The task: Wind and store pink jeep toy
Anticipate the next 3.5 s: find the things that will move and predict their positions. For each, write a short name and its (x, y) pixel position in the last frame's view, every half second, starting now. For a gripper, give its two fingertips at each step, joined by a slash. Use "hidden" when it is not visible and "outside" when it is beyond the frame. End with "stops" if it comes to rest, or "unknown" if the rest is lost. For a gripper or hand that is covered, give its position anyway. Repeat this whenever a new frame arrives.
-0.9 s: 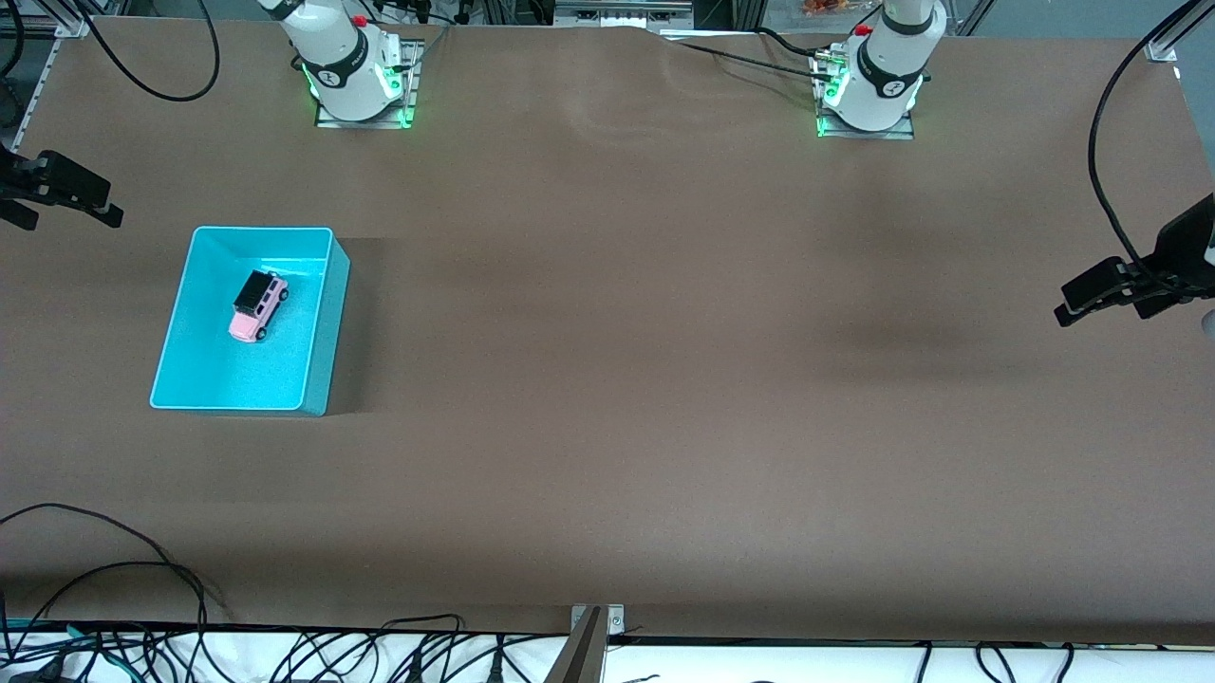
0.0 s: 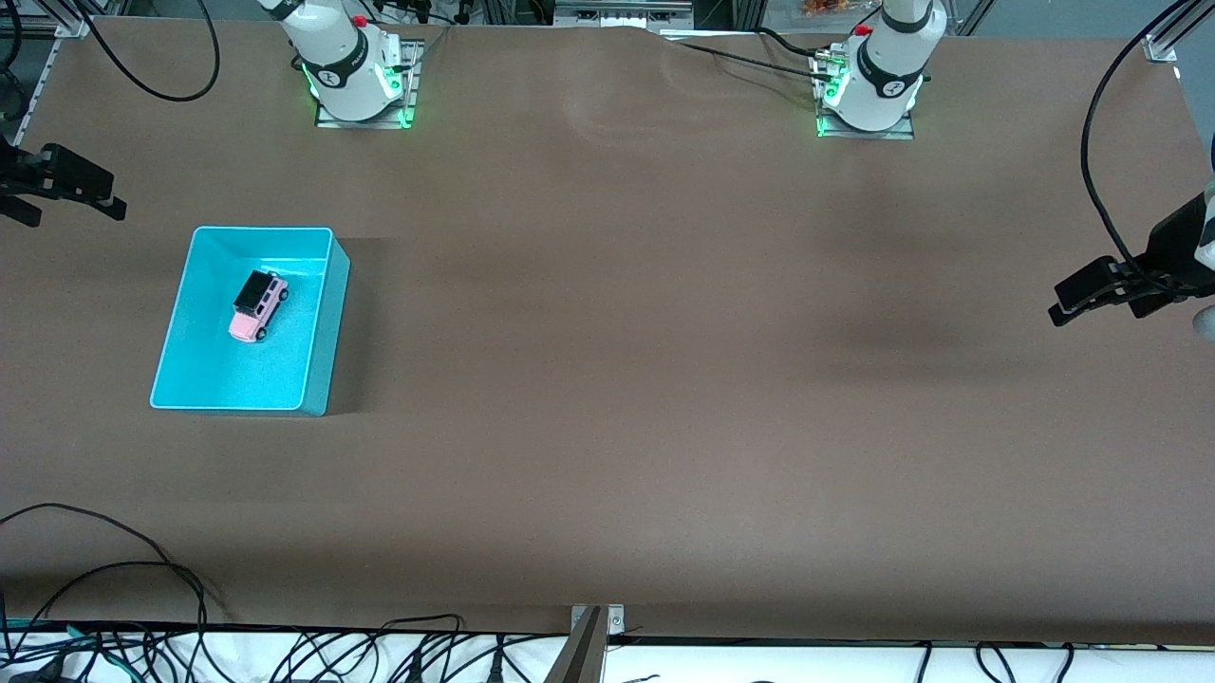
robot's left gripper: (1056, 317)/(1131, 310) (1080, 302)/(1157, 294) (1087, 306)/(1161, 296) (1070, 306)/(1143, 297) stops

